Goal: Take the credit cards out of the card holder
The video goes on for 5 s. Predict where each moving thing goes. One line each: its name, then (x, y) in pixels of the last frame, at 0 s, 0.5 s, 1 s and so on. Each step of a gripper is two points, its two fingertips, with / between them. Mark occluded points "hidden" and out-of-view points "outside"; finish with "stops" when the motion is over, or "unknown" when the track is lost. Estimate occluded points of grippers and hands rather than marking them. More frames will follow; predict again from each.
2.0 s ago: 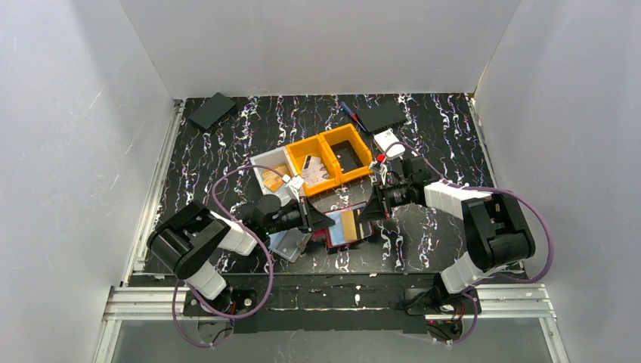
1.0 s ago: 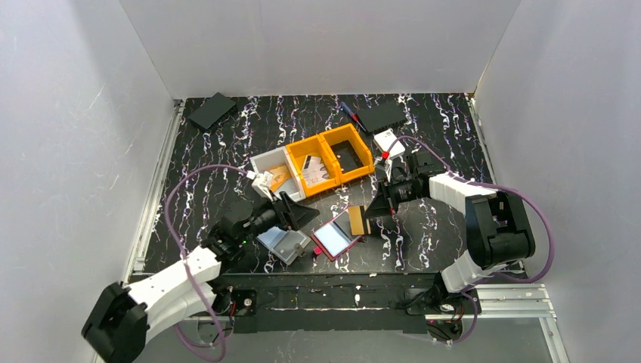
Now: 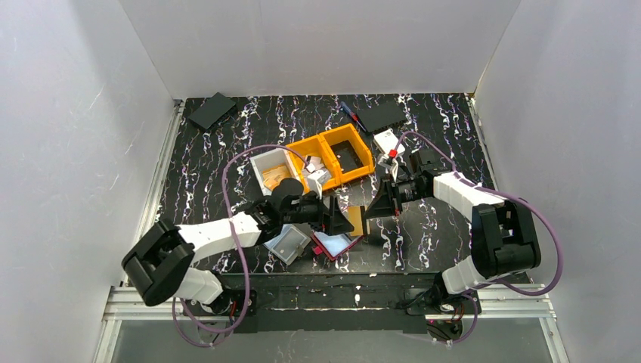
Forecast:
gold credit card: (358, 221) (356, 220) (345, 221) (353, 215) (359, 210) (362, 210) (358, 218) (355, 217) (354, 214) (354, 212) (346, 212)
robot's left gripper: (342, 220)/(354, 228) (361, 224)/(361, 224) (346, 224)/(346, 224) (356, 217)/(356, 217) (362, 213)/(362, 213) (365, 213)/(365, 201) (338, 217)/(338, 204) (309, 210)/(322, 221) (332, 203)/(344, 223) (346, 208)/(351, 217) (340, 222)/(340, 222)
robot's right gripper: (363, 215)/(363, 215) (364, 213)/(364, 213) (372, 217)/(373, 196) (371, 235)/(366, 203) (367, 216)/(366, 204) (368, 211)/(368, 211) (371, 215)/(371, 215) (362, 213)/(362, 213) (358, 211)/(358, 211) (358, 212)/(358, 212) (362, 218)/(360, 197)

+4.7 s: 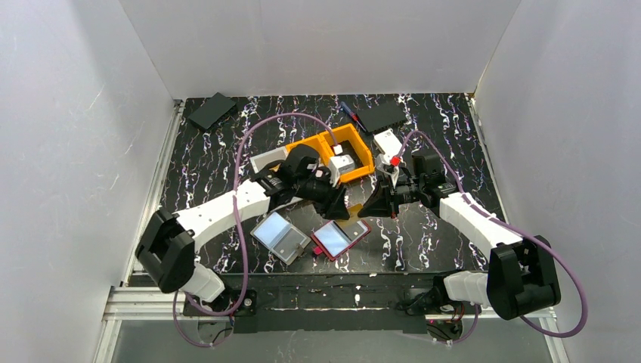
gold credit card: (354, 211) (340, 213) (340, 210) (351, 202) (352, 200) (342, 193) (303, 186) hidden hidden hidden hidden
robot's left gripper: (348, 210)/(351, 216) (338, 222)/(338, 222) (341, 205)/(341, 205) (350, 206)/(350, 206) (349, 204)/(351, 206) (295, 202)/(314, 212) (257, 223)/(280, 234) (216, 227)/(238, 237) stops
robot's right gripper: (358, 212)/(358, 212) (363, 217)/(361, 196) (360, 222)/(355, 204) (359, 214)/(355, 205) (358, 211)/(358, 211) (353, 196)/(353, 196) (314, 182)/(314, 182) (292, 182)/(292, 182) (295, 182)/(295, 182) (295, 187)/(295, 187) (295, 188)/(293, 184)

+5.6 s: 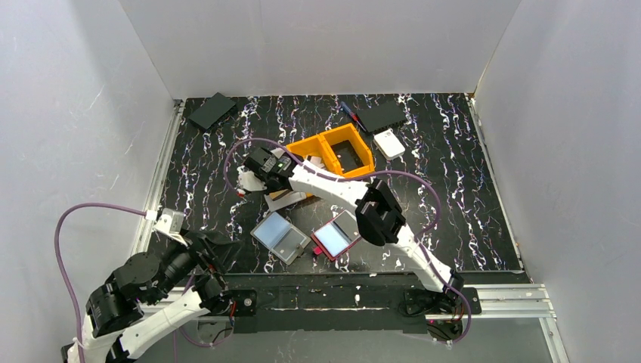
robot's left gripper: (218, 231)/(239, 241) (236, 230)/(257, 239) (279, 227)/(302, 236) (322, 231)/(344, 234) (330, 229)/(351, 226) (335, 227)/(352, 222) (333, 231)/(347, 226) (336, 232)/(346, 227) (339, 233)/(348, 228) stops
robot's right gripper: (291, 178)/(289, 168) (291, 182)/(291, 167) (341, 187)/(343, 172) (370, 199)/(376, 191) (370, 198)/(374, 193) (366, 201)/(370, 197) (357, 214)/(361, 211) (355, 221)/(358, 219) (354, 223)/(358, 221) (353, 225)/(354, 224) (352, 226)/(353, 225)

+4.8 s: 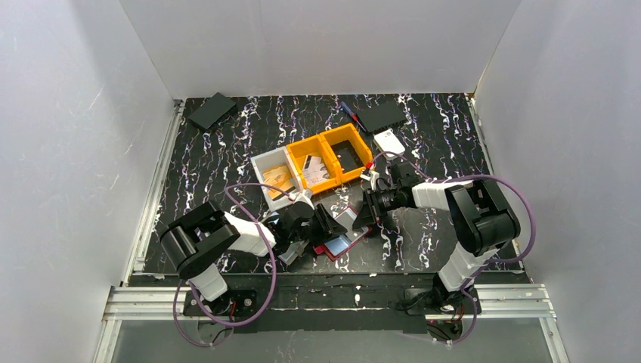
robot's right gripper: (353, 225)/(354, 225) (352, 225)/(353, 225) (352, 225)/(353, 225) (360, 211)/(362, 210) (357, 217)/(360, 216) (356, 218)/(357, 217) stops

